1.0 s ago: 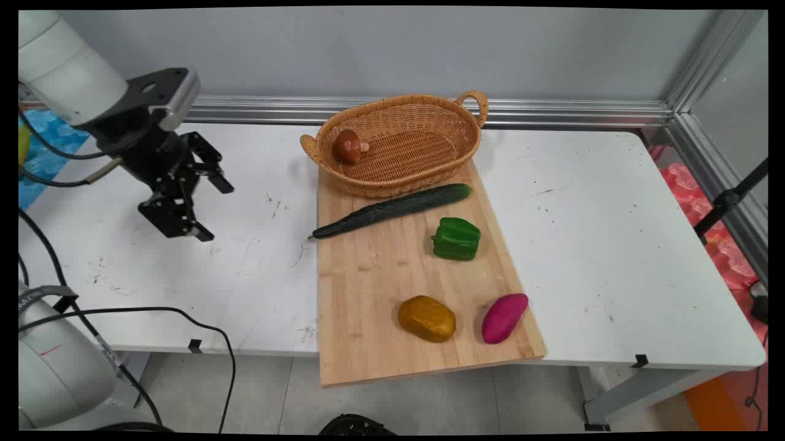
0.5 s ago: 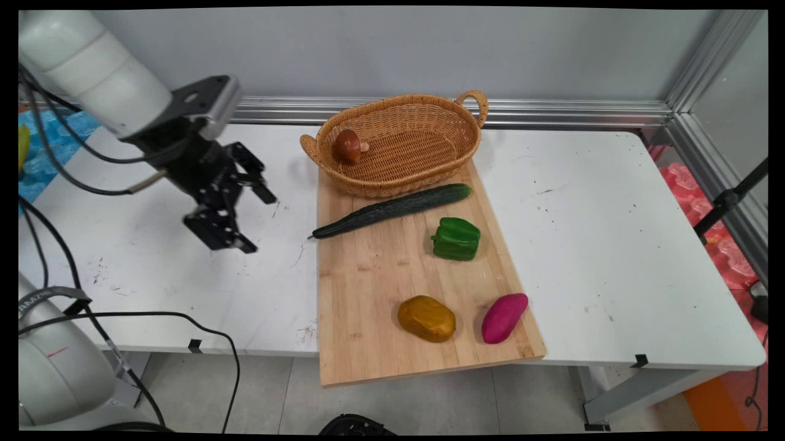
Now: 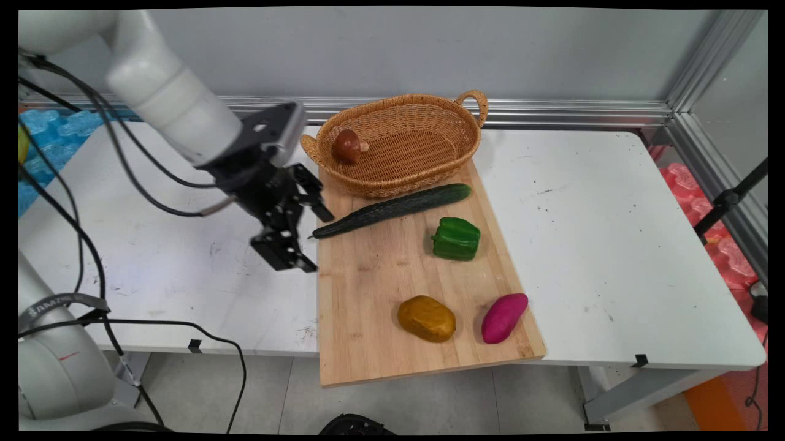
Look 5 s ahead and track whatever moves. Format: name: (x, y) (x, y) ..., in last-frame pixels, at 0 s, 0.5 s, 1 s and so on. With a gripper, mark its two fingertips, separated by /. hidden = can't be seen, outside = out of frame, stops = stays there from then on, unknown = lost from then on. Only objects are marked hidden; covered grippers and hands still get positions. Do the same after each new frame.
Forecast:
yellow potato: (427, 318) (427, 318) (427, 318) (427, 318) (428, 315) (426, 303) (419, 262) (391, 176) (374, 114) (376, 89) (392, 94)
gripper: (313, 268)/(330, 219) (351, 291)/(366, 242) (389, 313)/(403, 264) (421, 331)/(432, 283) (426, 334)/(433, 290) (428, 326)/(433, 285) (422, 286)/(424, 244) (396, 197)/(390, 161) (381, 132)/(373, 103) (385, 104)/(374, 81) (401, 108)/(390, 85)

